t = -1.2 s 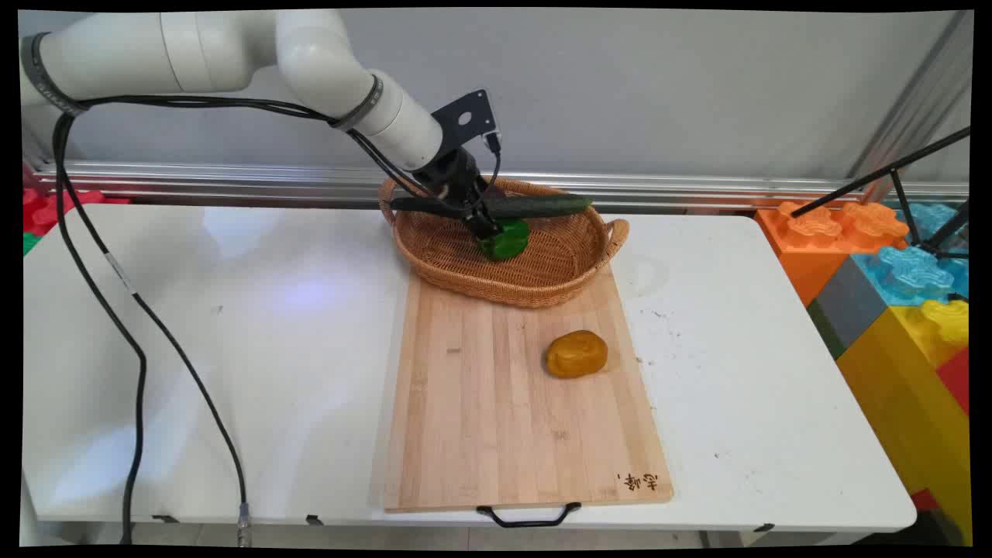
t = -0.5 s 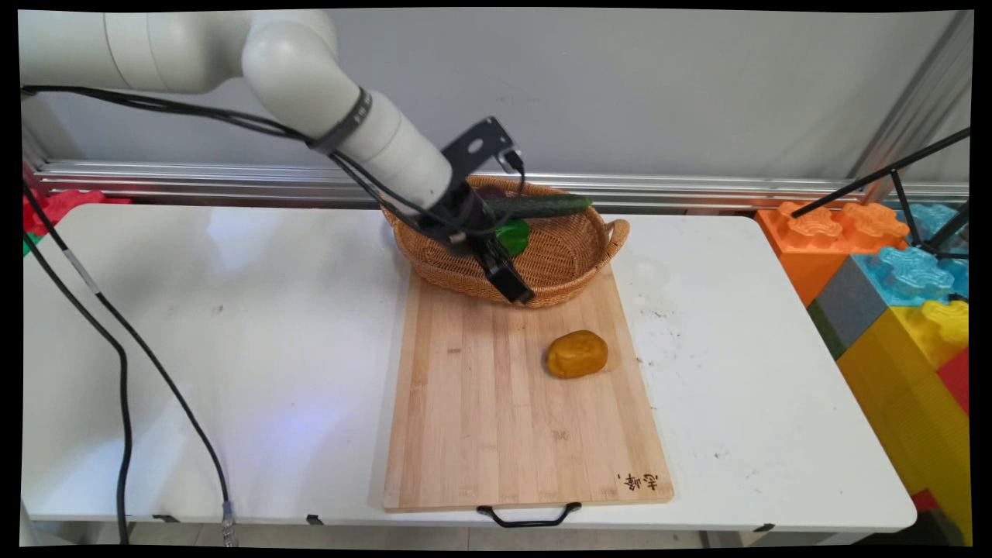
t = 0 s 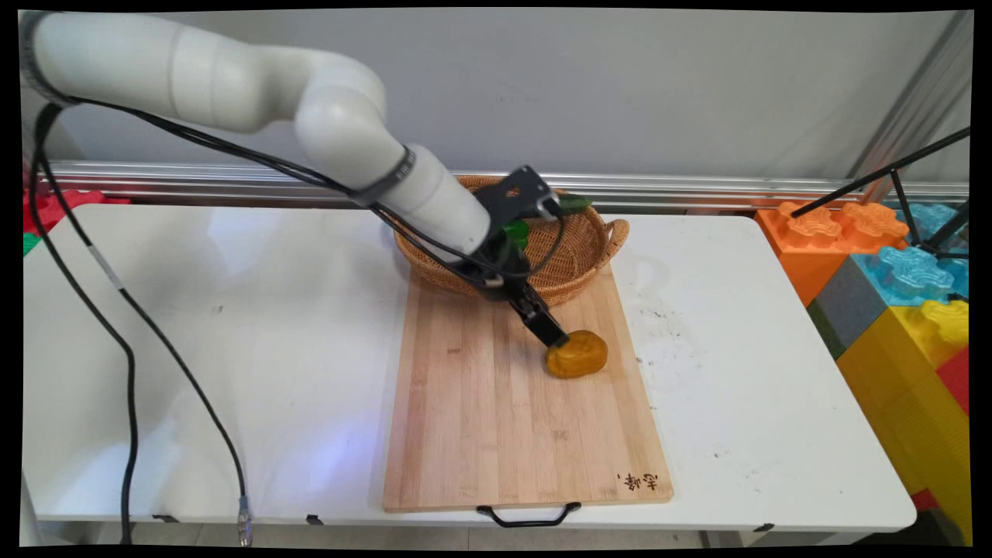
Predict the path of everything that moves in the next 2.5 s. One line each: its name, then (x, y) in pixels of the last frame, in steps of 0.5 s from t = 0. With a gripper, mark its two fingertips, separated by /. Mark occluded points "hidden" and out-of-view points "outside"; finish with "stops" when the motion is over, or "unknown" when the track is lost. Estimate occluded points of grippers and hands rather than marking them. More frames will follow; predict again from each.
yellow-brown potato: (575, 355) (575, 355) (587, 349) (621, 305) (577, 219) (513, 215)
black robot gripper: (560, 343)/(553, 315) (587, 362)/(578, 334) (607, 359)/(598, 334) (644, 311)/(634, 290) (598, 223)/(592, 210) (531, 222)/(528, 208)

